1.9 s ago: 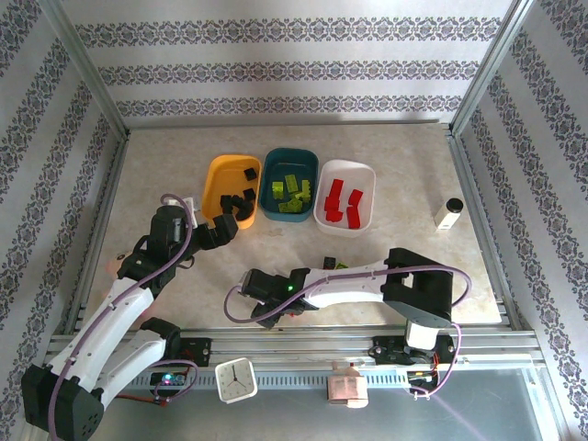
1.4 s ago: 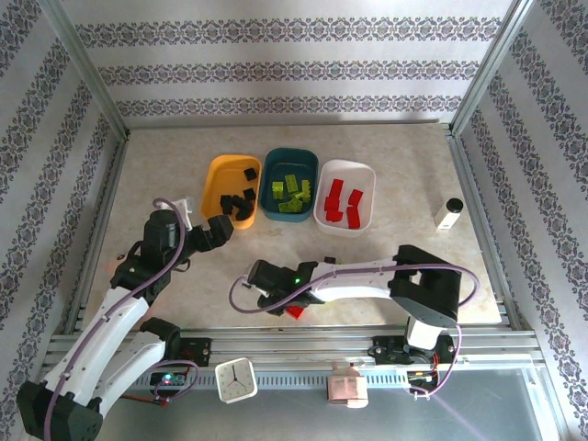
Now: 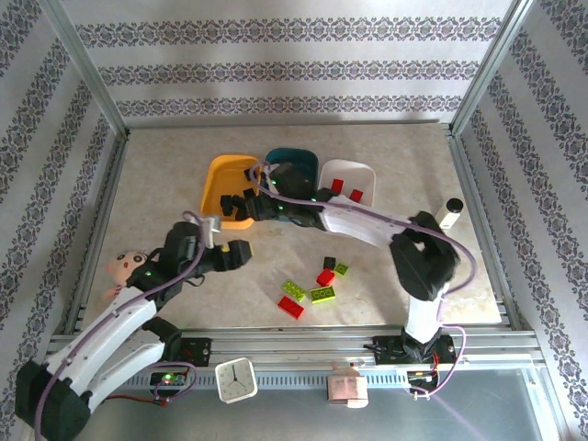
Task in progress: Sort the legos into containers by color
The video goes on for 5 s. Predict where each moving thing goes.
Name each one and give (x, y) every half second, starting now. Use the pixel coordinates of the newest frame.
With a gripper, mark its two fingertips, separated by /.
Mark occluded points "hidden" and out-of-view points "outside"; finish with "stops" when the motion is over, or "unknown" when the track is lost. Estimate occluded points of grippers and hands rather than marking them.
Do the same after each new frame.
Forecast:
long red brick: (291, 307) hidden hidden hidden hidden hidden hidden (345, 200) stops
robot's left gripper: (228, 250)/(250, 248) (266, 284)/(289, 295) (282, 291)/(308, 313) (284, 299)/(300, 313) (278, 274)/(296, 285) (310, 204)/(328, 208) (340, 187)/(361, 191) (316, 188)/(342, 190) (244, 228)/(272, 232) (207, 248)/(236, 249) (203, 249)/(232, 248)
robot's right gripper: (253, 206)/(273, 200) (310, 227)/(333, 224) (318, 228)/(341, 225) (325, 223)/(349, 222) (330, 220)/(354, 220) (340, 228)/(364, 229) (344, 235)/(368, 236) (332, 250)/(354, 249) (286, 286)/(305, 271) (286, 297)/(299, 282) (286, 289)/(291, 283)

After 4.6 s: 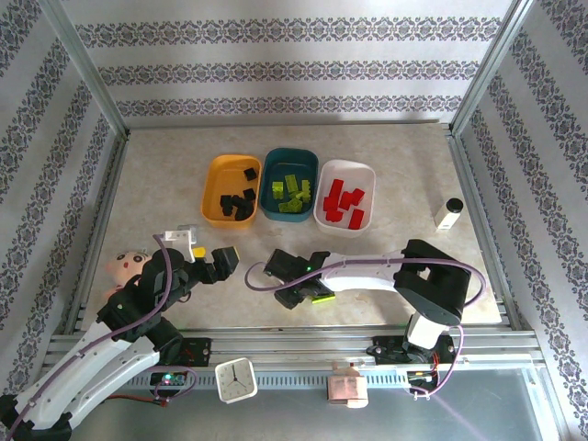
long green brick: (322, 294) (322, 294) (322, 294) (322, 294) (322, 294) hidden hidden (300, 277) (289, 224) (285, 186) (291, 182)
robot's left gripper: (206, 249)/(235, 249) (202, 249)/(231, 248) (198, 256)/(224, 253) (202, 256)/(228, 256) (254, 266)/(278, 272) (308, 285)/(322, 299) (316, 291)/(325, 304) (306, 291)/(312, 300) (280, 225)/(288, 228) (292, 185)/(300, 187) (287, 187)/(310, 188)
robot's right gripper: (286, 296)/(296, 284) (284, 281)/(290, 276) (282, 193)/(288, 191) (278, 185)/(299, 182) (304, 200)/(326, 200) (336, 216)/(358, 219) (339, 216)/(361, 219) (339, 216)/(362, 219) (338, 221)/(361, 225) (335, 231)/(357, 233) (325, 250)/(347, 248)

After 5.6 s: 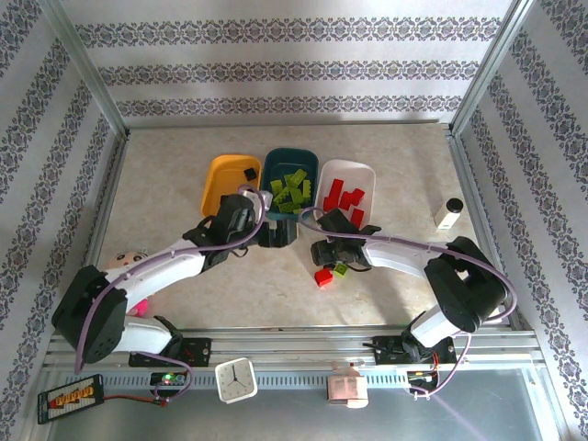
small black brick: (329, 263) hidden hidden hidden hidden hidden hidden (237, 198) stops
small red brick: (323, 277) (326, 278) (327, 277) (327, 277) (327, 277) (327, 277) (327, 277) (327, 277) (328, 277) (327, 279) (320, 247)
robot's left gripper: (270, 226)/(296, 229) (254, 245)/(279, 247) (250, 244)/(275, 247) (227, 247)/(252, 249) (215, 259)/(241, 259) (220, 263)/(247, 263) (246, 257)/(272, 259) (301, 263)/(322, 278) (319, 272)/(332, 287) (322, 277)/(328, 284) (315, 257)/(322, 263)
robot's right gripper: (319, 254)/(338, 250) (320, 263)/(335, 259) (318, 255)/(328, 252) (264, 208)/(272, 205) (230, 197)/(243, 192) (239, 196)/(257, 190) (289, 235)/(308, 229) (336, 247)/(357, 245) (351, 254)/(373, 255) stops

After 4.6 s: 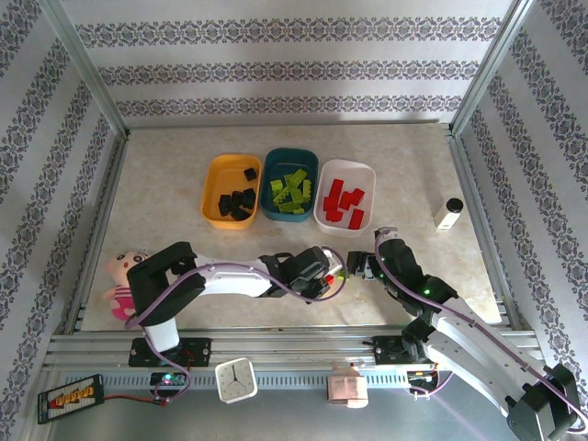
small red brick: (326, 279) (319, 239) (328, 195) hidden (329, 181) stops
robot's left gripper: (319, 278)/(324, 286) (315, 242)/(321, 248) (335, 190)/(342, 194) (329, 185)/(348, 193) (294, 185)/(323, 197) (244, 233)/(272, 241) (230, 237)/(258, 243) (222, 247)/(249, 251) (215, 247)/(244, 249) (186, 219)/(221, 217) (159, 222)/(192, 218)
robot's right gripper: (352, 255)/(375, 256) (352, 254)/(374, 255) (353, 254)/(375, 256) (353, 256)/(377, 258) (337, 263)/(360, 263) (334, 267)/(352, 266) (324, 259)/(334, 258) (291, 194)/(300, 193) (287, 189)/(310, 186) (316, 202)/(348, 200) (327, 199)/(361, 196)

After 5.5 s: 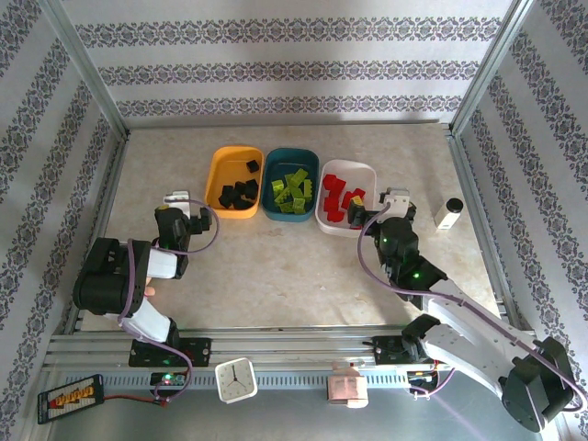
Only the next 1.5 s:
robot's right gripper: (359, 198)/(394, 200) (391, 199)/(426, 204) (384, 201)/(415, 202) (387, 197)/(419, 201)

